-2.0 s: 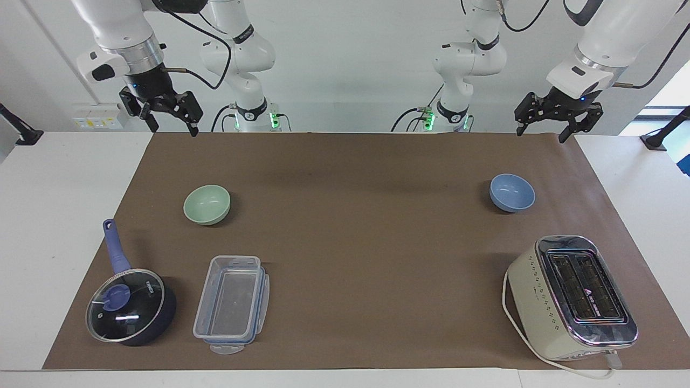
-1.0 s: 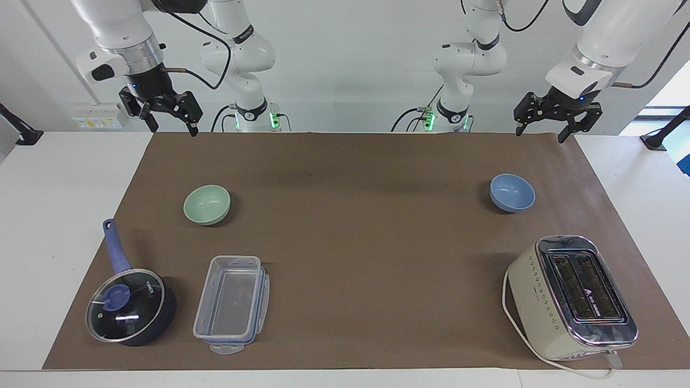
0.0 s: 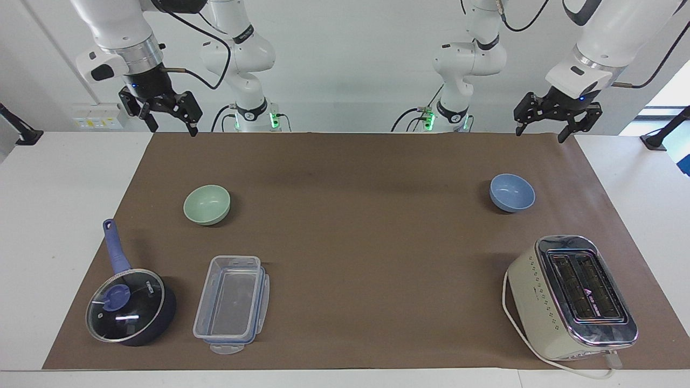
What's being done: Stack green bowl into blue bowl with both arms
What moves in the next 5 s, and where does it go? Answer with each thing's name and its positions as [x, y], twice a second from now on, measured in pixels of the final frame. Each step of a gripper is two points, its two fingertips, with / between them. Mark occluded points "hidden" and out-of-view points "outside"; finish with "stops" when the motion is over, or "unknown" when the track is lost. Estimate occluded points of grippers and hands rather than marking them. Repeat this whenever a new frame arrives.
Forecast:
blue bowl: [512, 193] [512, 193] [512, 193] [512, 193] [512, 193] [512, 193] [512, 193] [512, 193] [511, 196] [509, 195] [486, 190]
robot's left gripper: [521, 133]/[560, 139] [521, 133]/[560, 139] [521, 133]/[560, 139] [522, 134]/[561, 140] [534, 150]/[571, 155] [536, 170]/[569, 176] [531, 185]/[560, 191] [524, 197]/[545, 201] [531, 200]/[532, 200] [532, 200]/[533, 200] [507, 195]/[508, 195]

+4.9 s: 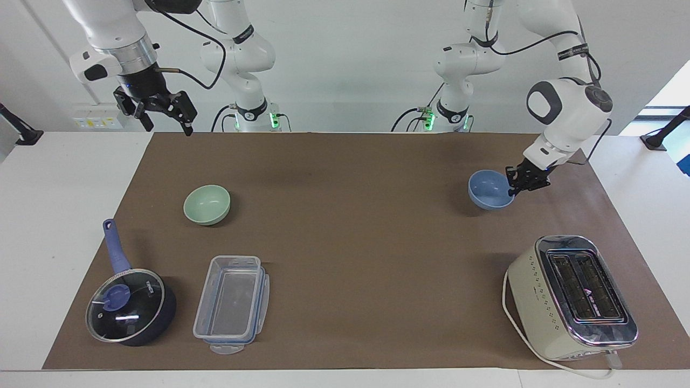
blue bowl: [491, 190] [443, 192] [389, 188] [366, 187] stops
robot's left gripper: [511, 195]/[512, 195] [460, 197]/[461, 197] [400, 190]/[400, 190] [383, 190]/[384, 190] [378, 191]/[390, 191] [393, 180]/[421, 183] [458, 154]/[492, 160] [507, 142]/[547, 147] [523, 137]/[564, 143] [522, 135]/[562, 140] [521, 132]/[561, 137]
robot's right gripper: [152, 129]/[188, 133] [151, 129]/[188, 133] [151, 129]/[188, 133] [148, 129]/[185, 133] [148, 129]/[185, 133] [148, 130]/[185, 134] [152, 172]/[188, 174] [159, 206]/[191, 204] [174, 210]/[203, 208] [177, 210]/[201, 209] [183, 212]/[197, 212]

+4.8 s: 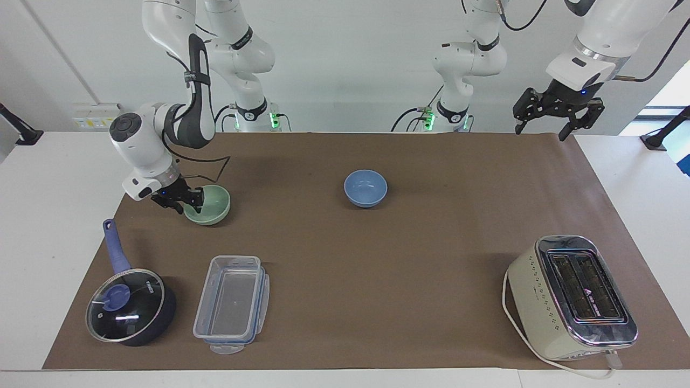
green bowl: [207, 205] [211, 210] [219, 205] [254, 198] [319, 186] [360, 179] [369, 180] stops
robot's right gripper: [181, 212]/[199, 211] [189, 213]/[191, 213] [185, 213]/[186, 212] [224, 202]/[225, 202] [300, 187]/[302, 187] [342, 178]/[344, 178] [346, 183]/[347, 182] stops

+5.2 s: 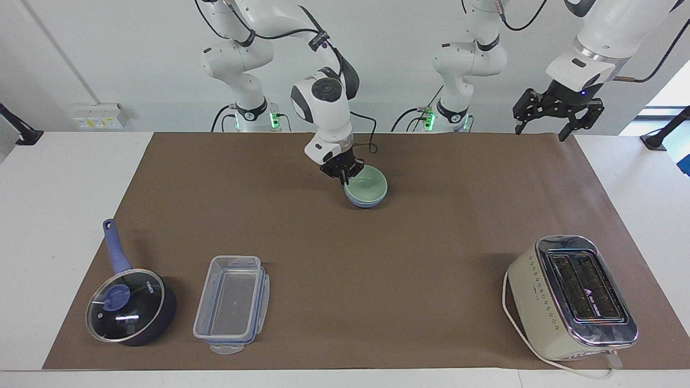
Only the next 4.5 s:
robot's right gripper: [343, 183]/[347, 183] [329, 185]/[354, 184] [281, 182]/[314, 185] [237, 147]/[272, 153] [193, 125]/[227, 134] [136, 117]/[174, 123] [139, 120]/[176, 126] [147, 117]/[185, 123] [155, 114]/[192, 118] [152, 114]/[190, 119]

